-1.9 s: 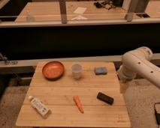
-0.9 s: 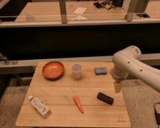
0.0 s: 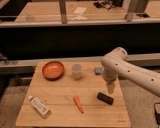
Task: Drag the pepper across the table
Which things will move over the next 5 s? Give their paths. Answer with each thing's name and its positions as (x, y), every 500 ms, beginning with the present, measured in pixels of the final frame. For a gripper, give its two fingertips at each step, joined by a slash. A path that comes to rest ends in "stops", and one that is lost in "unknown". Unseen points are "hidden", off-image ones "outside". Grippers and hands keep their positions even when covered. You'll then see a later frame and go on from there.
robot's right gripper: (110, 94)/(101, 77) (105, 94)/(95, 79) (102, 95)/(91, 81) (100, 97)/(88, 83) (98, 97)/(85, 85) (96, 98)/(82, 86) (95, 98)/(80, 88) (93, 99)/(77, 90) (91, 99)/(75, 92) (89, 99)/(73, 93) (89, 98)/(73, 94)

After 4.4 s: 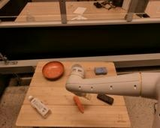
orange pointed pepper: (78, 104) (78, 104) (78, 104) (78, 104) (78, 104) (78, 104) (78, 104) (77, 106) (75, 109) (76, 110) (76, 112)
robot's right gripper: (90, 99)/(73, 93) (89, 98)/(73, 94) (88, 98)/(72, 95) (87, 98)/(71, 97) (85, 99)/(71, 99) (84, 100)/(71, 100) (82, 100)/(73, 101) (76, 103)/(72, 103) (76, 104)/(72, 105) (76, 106)/(72, 106) (78, 107)/(71, 107)

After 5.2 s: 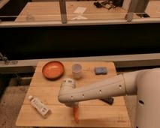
orange pointed pepper: (76, 113) (78, 116) (82, 116) (82, 116) (81, 116) (80, 115) (80, 115) (81, 115) (83, 114) (85, 114) (87, 113)
robot's right gripper: (79, 108)/(72, 109) (80, 110)/(73, 110) (82, 111)/(78, 111) (84, 111)/(77, 110) (83, 110)/(76, 109) (83, 110)/(76, 109) (84, 110)/(75, 108) (84, 110)/(77, 108) (84, 109)/(80, 108) (89, 109)/(83, 107) (92, 107)/(87, 106)

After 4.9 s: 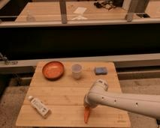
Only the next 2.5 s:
orange pointed pepper: (87, 113) (89, 112) (90, 111) (92, 110) (94, 110) (95, 110)
robot's right gripper: (91, 107)/(86, 106) (92, 107)/(87, 105) (93, 106)/(89, 105) (95, 105)/(91, 104) (97, 105)/(93, 103) (98, 105)/(95, 104)

